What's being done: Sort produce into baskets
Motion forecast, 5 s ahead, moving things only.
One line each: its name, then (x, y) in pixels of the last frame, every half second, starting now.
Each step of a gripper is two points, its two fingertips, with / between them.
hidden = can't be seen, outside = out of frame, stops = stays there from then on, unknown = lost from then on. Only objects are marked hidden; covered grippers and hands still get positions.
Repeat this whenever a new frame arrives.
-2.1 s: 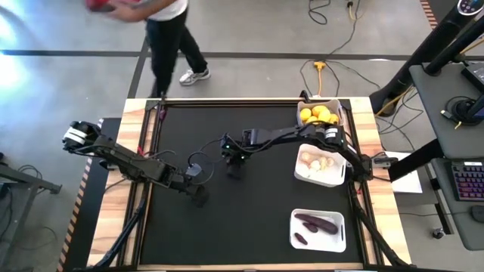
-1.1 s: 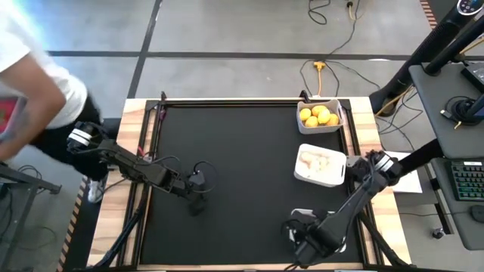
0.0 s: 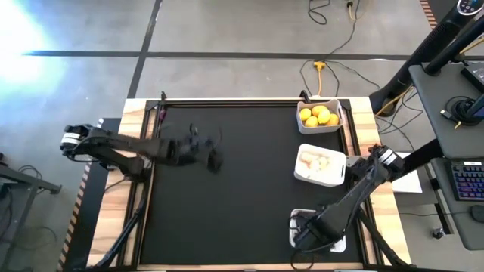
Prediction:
small purple eggplant: (163, 114) hidden hidden hidden hidden hidden hidden hidden hidden hidden (177, 128)
left gripper: (207, 159)/(209, 143) (187, 124)/(178, 114) (176, 112)/(163, 104) (172, 115)/(158, 108) (170, 115)/(158, 109) (169, 116)/(158, 111) (167, 116)/(159, 112) (166, 115)/(159, 113) (171, 115)/(164, 112) (177, 120)/(170, 116) (180, 128)/(174, 123)
right gripper: (319, 238)/(327, 246) (306, 220)/(316, 231) (302, 186)/(310, 200) (305, 142)/(306, 158) (311, 121)/(310, 137) (315, 108)/(312, 124) (315, 108)/(312, 124) (314, 108)/(311, 124) (312, 108)/(309, 124) (308, 111)/(305, 126) (301, 113)/(298, 129)

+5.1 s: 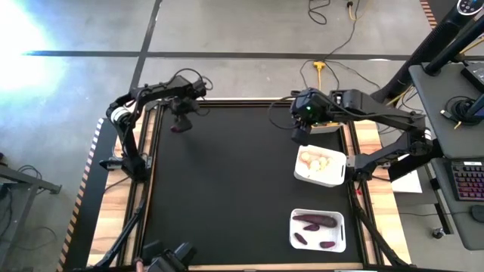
small purple eggplant: (177, 128) (178, 128) hidden hidden hidden (235, 172) (236, 172) (236, 172) hidden hidden hidden
left gripper: (181, 129)/(175, 124) (184, 129)/(178, 123) (199, 125)/(195, 119) (229, 146)/(228, 139) (235, 173)/(236, 165) (228, 174)/(230, 161) (209, 170)/(212, 153) (197, 174)/(201, 158) (196, 180)/(201, 163) (200, 183)/(200, 169) (211, 175)/(209, 161)
right gripper: (300, 114)/(297, 130) (294, 113)/(291, 128) (289, 118)/(286, 134) (275, 139)/(275, 156) (270, 147)/(270, 163) (254, 148)/(252, 163) (238, 154)/(238, 170) (235, 164)/(236, 177) (241, 163)/(242, 170) (280, 172)/(283, 178) (308, 218)/(313, 223)

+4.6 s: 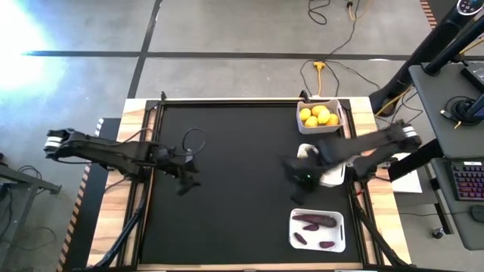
left gripper: (201, 184)/(200, 171) (213, 172)/(211, 159) (195, 181)/(198, 164) (183, 188)/(190, 172) (177, 193)/(184, 176) (175, 196)/(182, 179) (180, 194)/(189, 179) stops
right gripper: (296, 179)/(299, 185) (311, 227)/(316, 233) (312, 226)/(321, 233) (273, 192)/(275, 203) (247, 173)/(246, 181) (239, 163)/(240, 166) (273, 159)/(273, 161) (298, 159)/(298, 161) (298, 167)/(298, 169) stops

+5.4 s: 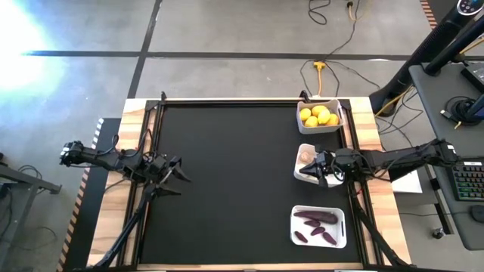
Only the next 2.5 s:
right gripper: (299, 170)/(299, 172) (300, 169)/(300, 171) (304, 163)/(304, 165) (307, 166)/(307, 169) (309, 170)/(309, 172) (311, 172)/(311, 174)

